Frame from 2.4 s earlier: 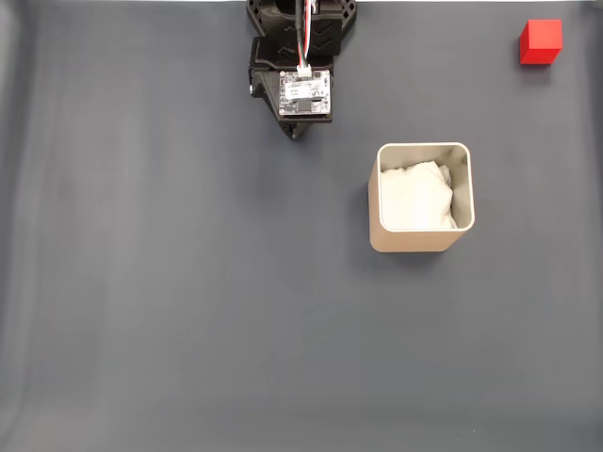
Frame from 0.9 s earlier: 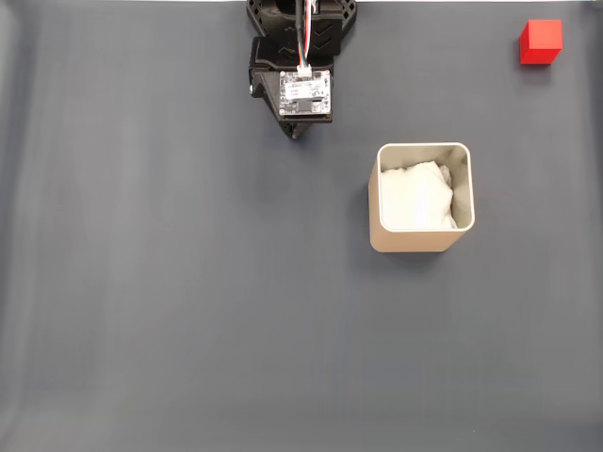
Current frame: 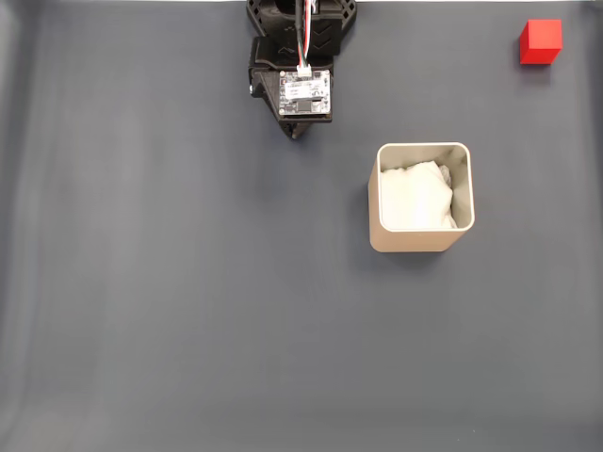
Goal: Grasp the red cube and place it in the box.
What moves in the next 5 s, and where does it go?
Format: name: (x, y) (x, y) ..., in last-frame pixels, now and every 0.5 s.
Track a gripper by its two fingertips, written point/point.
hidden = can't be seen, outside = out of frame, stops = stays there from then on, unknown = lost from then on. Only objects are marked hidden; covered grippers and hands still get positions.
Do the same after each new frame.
black robot gripper: (292, 138)/(297, 138) (292, 138)/(297, 138) (292, 138)/(297, 138) (291, 141)/(296, 142) (290, 144)/(294, 145) (289, 156)/(294, 157) (293, 170)/(299, 171) (340, 155)/(348, 153) (408, 109)/(416, 104) (450, 50)/(458, 42) (464, 21)/(471, 13)

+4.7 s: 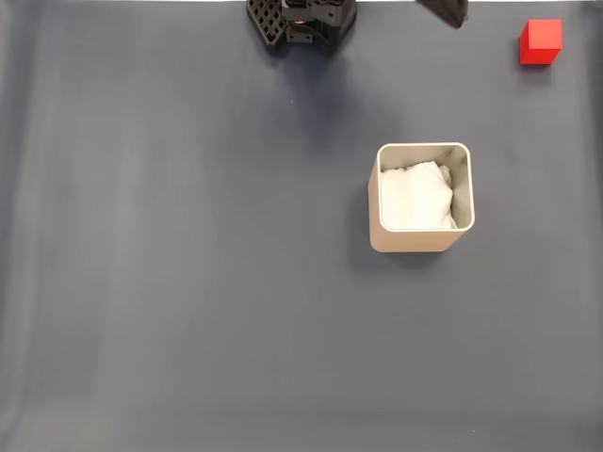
black robot gripper: (458, 27)/(465, 19) (468, 16)/(474, 9) (478, 6)/(483, 0) (493, 28)/(501, 2) (508, 50)/(518, 4) (526, 54)/(535, 4) (546, 46)/(552, 2) (558, 41)/(562, 0) (542, 45)/(548, 0) (556, 49)/(561, 0) (558, 57)/(562, 0)

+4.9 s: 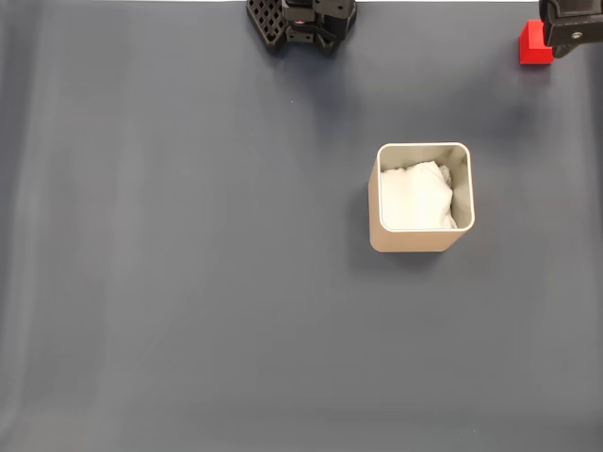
red cube: (541, 41) (541, 41) (541, 41) (541, 41) (540, 39) (540, 39) (540, 40) (540, 41) (538, 49) (538, 47) (565, 51)
black robot gripper: (558, 56)/(562, 0) (558, 58)/(562, 0) (561, 63)/(563, 3) (552, 60)/(552, 4) (529, 56)/(535, 4) (535, 64)/(538, 9) (538, 66)/(539, 16) (540, 68)/(541, 22) (539, 66)/(542, 34) (539, 64)/(542, 32) (562, 66)/(568, 33)

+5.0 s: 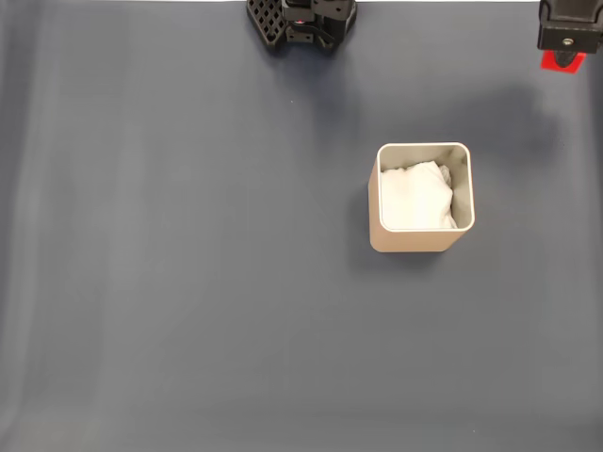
red cube: (565, 51) (541, 73) (493, 113) (455, 155) (436, 173) (428, 174) (428, 174) (421, 191) (406, 215) stops
black robot gripper: (562, 66)/(568, 33) (533, 88)/(549, 57) (478, 128)/(506, 101) (437, 168)/(470, 144) (416, 187)/(451, 165) (409, 187)/(444, 165) (409, 186)/(444, 165) (407, 190)/(452, 164) (404, 191)/(452, 165) (404, 186)/(437, 169) (389, 178)/(398, 176)

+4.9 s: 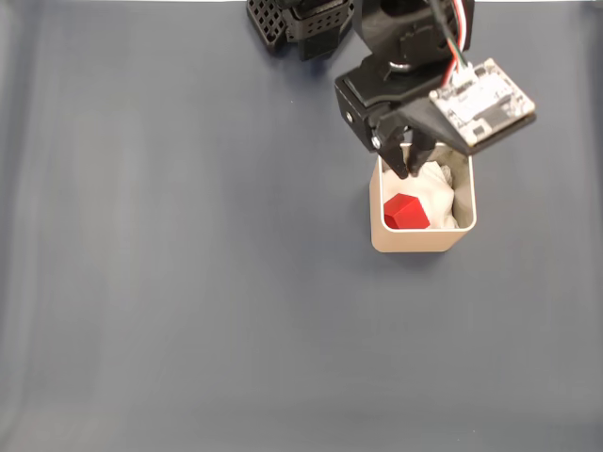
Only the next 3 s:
black robot gripper: (404, 178)/(414, 175) (328, 179)/(336, 177) (292, 160)/(300, 161) (292, 145)/(298, 146) (286, 141)/(291, 142) (288, 140)/(292, 140) (291, 139)/(296, 139)

